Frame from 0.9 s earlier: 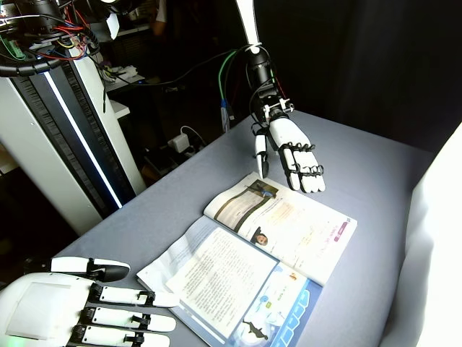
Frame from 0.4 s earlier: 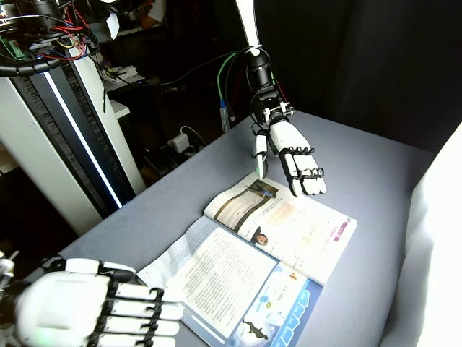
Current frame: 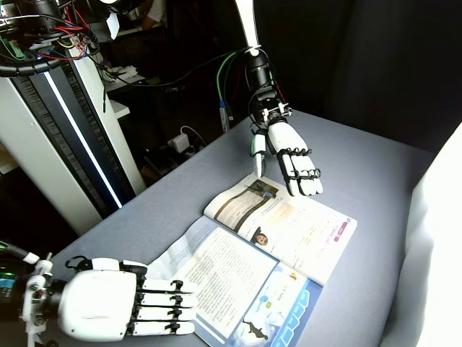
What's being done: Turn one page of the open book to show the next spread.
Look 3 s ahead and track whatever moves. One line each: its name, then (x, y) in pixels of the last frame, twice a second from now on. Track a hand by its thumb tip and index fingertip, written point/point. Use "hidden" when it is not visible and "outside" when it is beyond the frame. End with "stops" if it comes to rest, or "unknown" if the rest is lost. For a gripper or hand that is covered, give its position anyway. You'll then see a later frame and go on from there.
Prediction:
printed book page: (231, 282) (243, 274) (275, 231) (285, 227) (277, 228) (284, 223) (279, 228)
left robot hand: (149, 271)/(196, 287) (174, 254)/(216, 270) (206, 210)/(252, 213) (209, 156)/(245, 140) (180, 133)/(221, 99) (165, 163)/(214, 149) (146, 213)/(201, 226)
right robot hand: (260, 178)/(295, 195) (258, 177)/(291, 196) (260, 174)/(291, 194) (261, 168)/(288, 194) (262, 173)/(296, 191) (268, 160)/(305, 175) (261, 145)/(313, 149)

